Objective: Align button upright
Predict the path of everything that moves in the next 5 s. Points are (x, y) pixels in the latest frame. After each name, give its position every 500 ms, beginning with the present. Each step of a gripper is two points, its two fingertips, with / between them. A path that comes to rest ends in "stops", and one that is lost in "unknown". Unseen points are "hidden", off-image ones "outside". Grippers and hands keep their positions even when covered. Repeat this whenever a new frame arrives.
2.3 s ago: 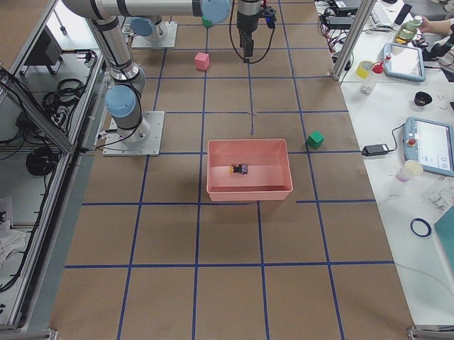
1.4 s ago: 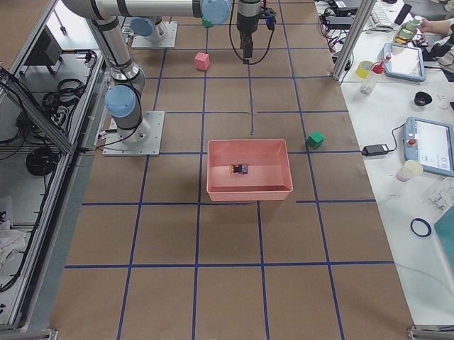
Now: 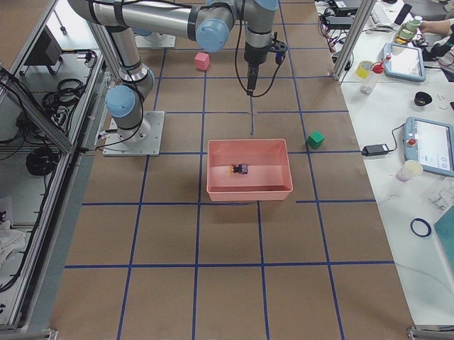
black push button with yellow cap: (239, 169) (239, 169) (239, 169) (239, 169) (239, 169) (239, 169) (239, 169) (240, 170) (243, 167) (250, 148) (257, 124)
robot's right gripper: (251, 78)/(250, 93) (254, 109)/(249, 125) (255, 129)/(253, 146) (250, 144)/(250, 161) (246, 154)/(245, 171) (244, 159)/(244, 175) (242, 160)/(243, 177) (242, 166)/(242, 175) (245, 165)/(245, 173) (255, 154)/(256, 162) (262, 119)/(263, 127)

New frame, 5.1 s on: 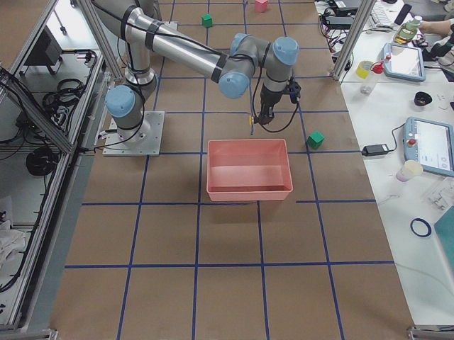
black push button with yellow cap: (259, 120) (262, 87) (262, 75) stops
robot's left gripper: outside outside outside outside outside outside outside outside outside outside/(250, 1) (251, 10)/(254, 19)
robot's right gripper: (263, 111)/(264, 119) (266, 81)/(266, 86) (265, 70)/(265, 76) (266, 67)/(265, 73) (264, 69)/(264, 74) (265, 70)/(266, 76) (266, 64)/(267, 73) (260, 53)/(264, 66) (255, 49)/(257, 64) (253, 54)/(256, 69) (252, 63)/(257, 75)

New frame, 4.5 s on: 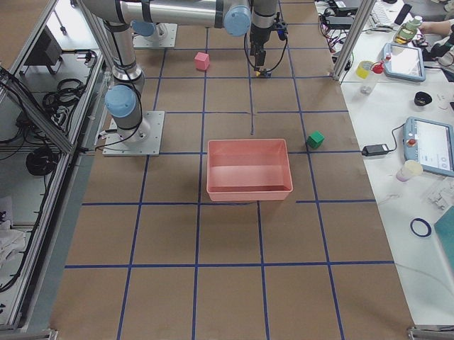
robot's left gripper: outside/(251, 2) (251, 12)/(254, 21) (251, 27)/(253, 36) (245, 46)/(248, 55) (247, 57)/(250, 66) (254, 64)/(257, 72) (256, 67)/(258, 76) (259, 68)/(260, 76) (260, 70)/(261, 75) (264, 66)/(264, 71) (263, 60)/(263, 65)
robot's right gripper: (253, 55)/(256, 69) (251, 63)/(256, 74) (243, 49)/(247, 63) (240, 47)/(243, 62) (240, 48)/(243, 62) (240, 48)/(244, 63) (240, 47)/(243, 61) (242, 48)/(246, 62) stops

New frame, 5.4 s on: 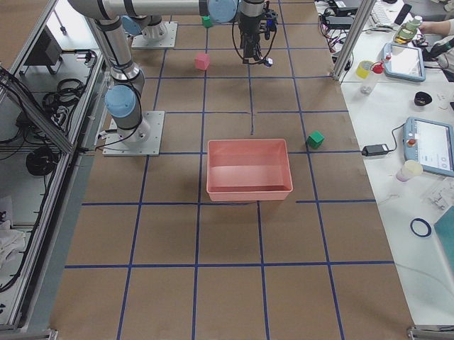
black push button with yellow cap: (266, 62) (258, 65) (249, 67) stops
robot's left gripper: (256, 54)/(256, 59) (246, 56)/(248, 60) (244, 62)/(249, 65) (247, 64)/(252, 67) (247, 67)/(252, 69) (245, 67)/(251, 70) (243, 65)/(252, 71) (246, 50)/(257, 56) (247, 21)/(253, 28) outside/(245, 5) outside

